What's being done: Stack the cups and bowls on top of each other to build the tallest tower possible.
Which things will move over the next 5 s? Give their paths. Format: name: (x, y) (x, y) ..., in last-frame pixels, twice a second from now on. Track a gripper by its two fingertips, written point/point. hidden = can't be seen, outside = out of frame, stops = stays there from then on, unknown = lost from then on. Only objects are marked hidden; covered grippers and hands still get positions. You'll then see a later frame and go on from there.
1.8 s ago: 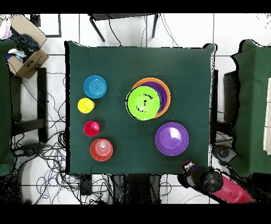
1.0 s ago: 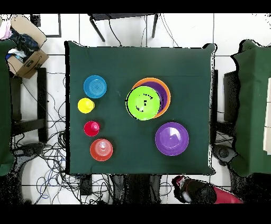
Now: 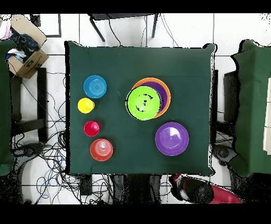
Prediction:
gripper: (173, 177)/(178, 182) (173, 175)/(178, 181) (177, 173)/(181, 179) (181, 171)/(185, 177) (180, 170)/(184, 176) (180, 170)/(183, 176) (180, 170)/(183, 176) (180, 168)/(184, 175) (183, 164)/(187, 170) (185, 161)/(188, 167) (185, 159)/(188, 166)

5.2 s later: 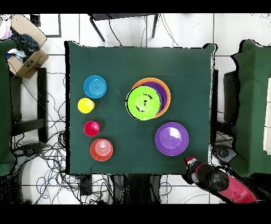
gripper: (185, 159)/(188, 166) (184, 156)/(187, 163) (186, 153)/(189, 160) (188, 152)/(191, 159) (186, 150)/(189, 157) (180, 148)/(183, 155) (177, 146)/(180, 153) (176, 146)/(179, 153) (177, 145)/(180, 151) (179, 146)/(180, 148) (180, 146)/(180, 147)

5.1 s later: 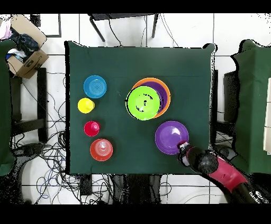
light purple bowl: (172, 137) (174, 139) (182, 141) (183, 145) (183, 143) (182, 137) (184, 130) (171, 120) (160, 112) (164, 106) (163, 103)
gripper: (180, 146)/(180, 147) (182, 150)/(182, 150) (185, 155)/(185, 155) (184, 158)/(184, 158) (182, 155)/(182, 155) (185, 149)/(185, 149) (193, 141)/(193, 141) (182, 128)/(182, 128) (170, 121)/(170, 121) (175, 117)/(175, 117) (171, 116)/(171, 116)

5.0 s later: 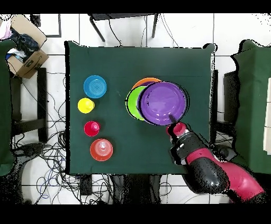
light purple bowl: (163, 103) (143, 102) (141, 98) (146, 95) (154, 93) (154, 93) (148, 94) (144, 95) (145, 97) (144, 99) (144, 100)
gripper: (171, 116)/(171, 116) (153, 114)/(153, 114) (149, 111)/(149, 111) (154, 109)/(154, 109) (161, 106)/(161, 106) (160, 106)/(160, 106) (157, 107)/(157, 107) (153, 107)/(153, 107) (154, 109)/(154, 109) stops

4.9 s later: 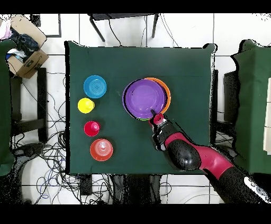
light purple bowl: (144, 99) (144, 102) (144, 104) (144, 104) (144, 104) (143, 102) (143, 102) (143, 103) (143, 105) (145, 105) (148, 104)
gripper: (153, 111)/(153, 111) (153, 110)/(153, 111) (151, 108)/(155, 113) (151, 108)/(155, 113) (151, 108)/(155, 113) (155, 110)/(155, 110) (157, 110)/(157, 110) (156, 112)/(156, 112) (155, 114)/(155, 114) (157, 115)/(157, 115) (161, 113)/(161, 113)

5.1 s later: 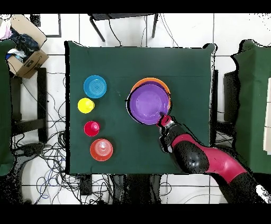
gripper: (162, 113)/(162, 113) (161, 110)/(166, 115) (161, 110)/(166, 115) (159, 110)/(163, 115) (155, 112)/(159, 117) (154, 112)/(158, 117) (153, 112)/(156, 117) (152, 111)/(156, 116) (157, 109)/(161, 115) (164, 111)/(168, 116) (169, 109)/(173, 115)

